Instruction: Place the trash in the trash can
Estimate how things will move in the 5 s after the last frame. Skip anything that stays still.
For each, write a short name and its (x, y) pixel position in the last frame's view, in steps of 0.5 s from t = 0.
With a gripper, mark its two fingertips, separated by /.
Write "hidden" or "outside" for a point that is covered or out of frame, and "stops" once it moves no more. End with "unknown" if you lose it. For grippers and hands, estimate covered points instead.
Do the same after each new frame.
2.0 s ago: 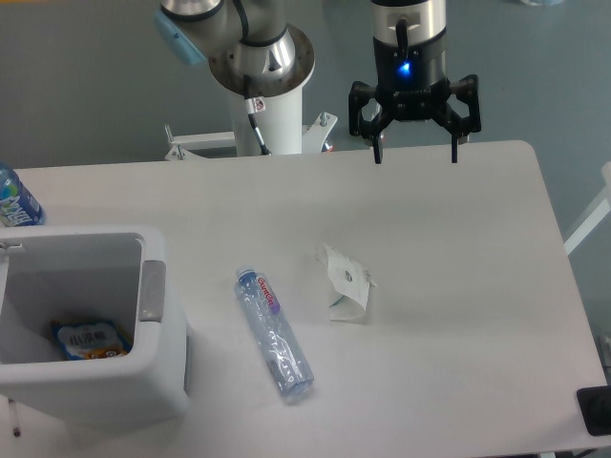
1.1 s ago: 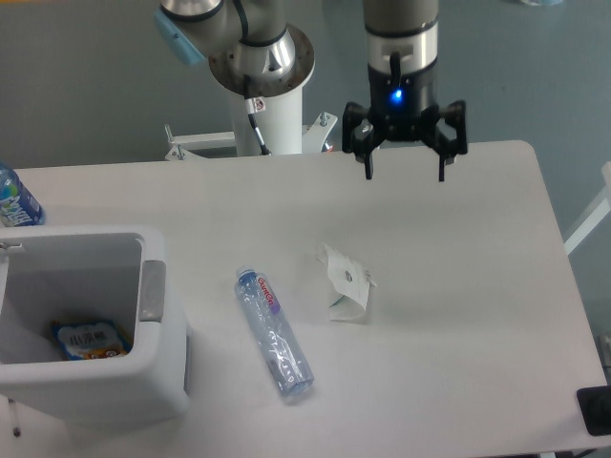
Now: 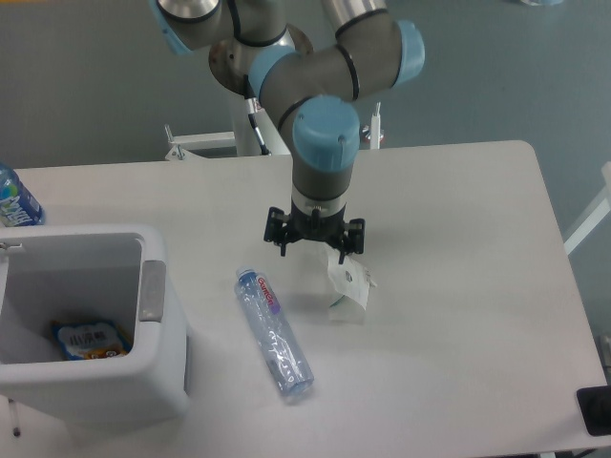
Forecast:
white crumpled wrapper: (347, 283) (347, 283) (347, 283) (354, 282) (361, 282) (337, 289) (208, 277) (93, 287) (115, 342) (117, 348) (117, 348)
gripper: (338, 259)/(285, 252) (345, 280)/(293, 273) (373, 285)/(322, 280) (356, 283)/(356, 283) (376, 284)/(376, 284) (370, 285)/(370, 285) (240, 261)/(240, 261) (72, 244)/(72, 244) (89, 268)/(8, 245) (163, 282)/(78, 266) (341, 312)/(268, 316)

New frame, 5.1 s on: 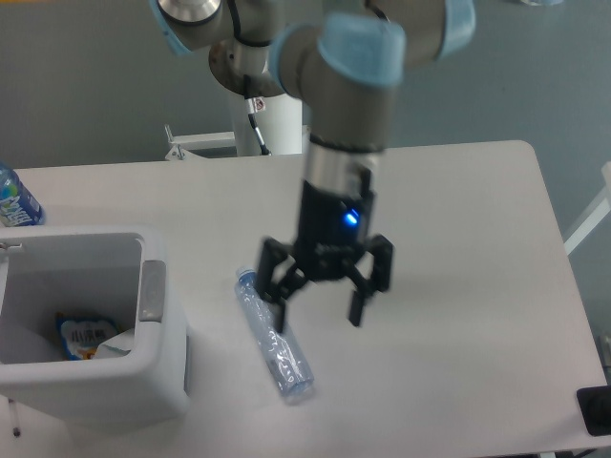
clear plastic bottle: (274, 334) (274, 334) (274, 334) (274, 334) (275, 334) (280, 333) (284, 332) (287, 331) (295, 333) (309, 348) (316, 363)
gripper: (352, 318)/(281, 324) (391, 367)/(332, 381) (360, 373)/(305, 384) (331, 367)/(277, 376) (326, 364)/(273, 373) (317, 363)/(276, 370) (314, 364)/(280, 369) (314, 364)/(281, 369) (317, 366)/(283, 370) (347, 382)/(309, 386) (353, 409)/(304, 409)

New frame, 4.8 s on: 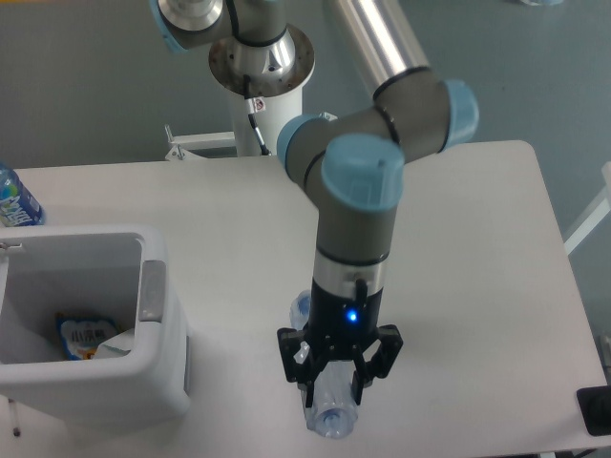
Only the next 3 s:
clear plastic bottle: (321, 364) (305, 363) (224, 328) (147, 327) (69, 326) (95, 314) (120, 307)
gripper: (355, 397)/(310, 399) (344, 404)/(287, 400) (256, 354)/(187, 338) (117, 339)/(50, 315) (46, 334)/outside (63, 332)/outside (175, 333)/(85, 305)

